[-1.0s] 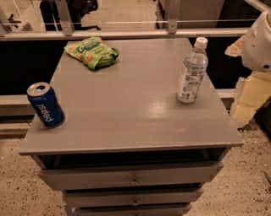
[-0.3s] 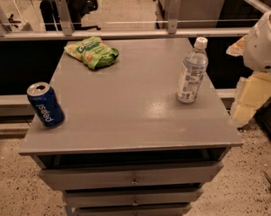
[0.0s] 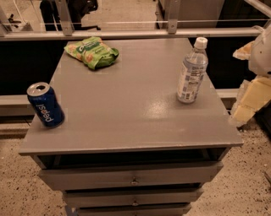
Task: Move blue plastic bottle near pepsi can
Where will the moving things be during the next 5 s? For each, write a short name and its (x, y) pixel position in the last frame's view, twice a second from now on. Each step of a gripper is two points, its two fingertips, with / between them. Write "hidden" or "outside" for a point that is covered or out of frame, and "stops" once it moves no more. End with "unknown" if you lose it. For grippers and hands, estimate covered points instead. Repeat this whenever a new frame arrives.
clear plastic bottle with white cap: (192, 72) (192, 72) (192, 72) (192, 72) (191, 72) (191, 70) (195, 68) (194, 68) (182, 68) (149, 63) (124, 65)
white robot gripper with yellow fingers: (233, 123)/(234, 55) (215, 115)/(233, 62) (196, 104)/(223, 64) (182, 96)/(207, 64) (168, 89)/(191, 64) (169, 81)/(183, 66) (174, 74)/(186, 63) (174, 75)/(185, 63) (162, 75)/(174, 63) (130, 72)/(140, 59) (105, 76)/(114, 62)

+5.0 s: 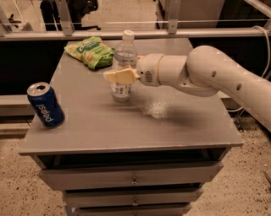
clear plastic bottle with white cap: (124, 65) (115, 69) (106, 72) (97, 76) (89, 82) (82, 82) (79, 83) (77, 84) (76, 85) (75, 85) (72, 86)
white robot gripper with yellow fingers: (105, 76)/(114, 62) (96, 80)/(104, 65) (87, 85)/(95, 69) (79, 90)/(87, 74) (71, 97)/(77, 80) (65, 98)/(71, 81) (62, 99)/(68, 81) (59, 100)/(66, 82) (56, 101)/(64, 83) (56, 104)/(68, 79) (57, 115)/(82, 69)

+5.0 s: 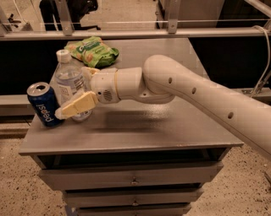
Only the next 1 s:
white robot gripper with yellow fingers: (57, 115)/(82, 69) (73, 103)/(99, 56) (102, 80)/(129, 33)

